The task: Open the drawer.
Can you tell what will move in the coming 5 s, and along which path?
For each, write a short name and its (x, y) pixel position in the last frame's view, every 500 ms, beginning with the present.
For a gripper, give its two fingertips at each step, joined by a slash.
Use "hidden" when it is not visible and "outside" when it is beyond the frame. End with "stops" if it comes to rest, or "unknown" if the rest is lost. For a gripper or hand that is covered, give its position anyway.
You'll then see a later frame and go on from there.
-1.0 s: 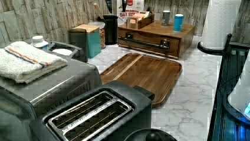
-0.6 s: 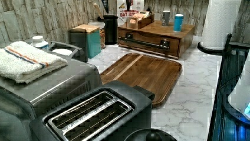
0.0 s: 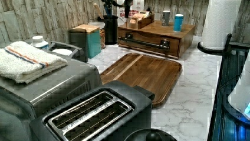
wooden drawer with black handle: (155, 38) (155, 38) (155, 38) (155, 38) (155, 38) (155, 38) (155, 38) (155, 38) (155, 39) (153, 41) (150, 43)
black robot gripper: (110, 19)/(127, 18) (122, 22)/(133, 21) (127, 21)/(138, 16) (128, 28)/(138, 21) (129, 35)/(139, 28) (131, 44)/(141, 37) (133, 51)/(143, 44) (135, 57)/(145, 49) (133, 56)/(143, 49) (131, 56)/(141, 49) (127, 60)/(138, 52)

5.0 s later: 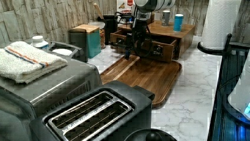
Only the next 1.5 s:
wooden drawer with black handle: (150, 43) (143, 47) (139, 49) (139, 49)
black robot gripper: (127, 60)/(138, 52) (117, 65)/(130, 57) (112, 69)/(126, 60) (114, 70)/(127, 61)

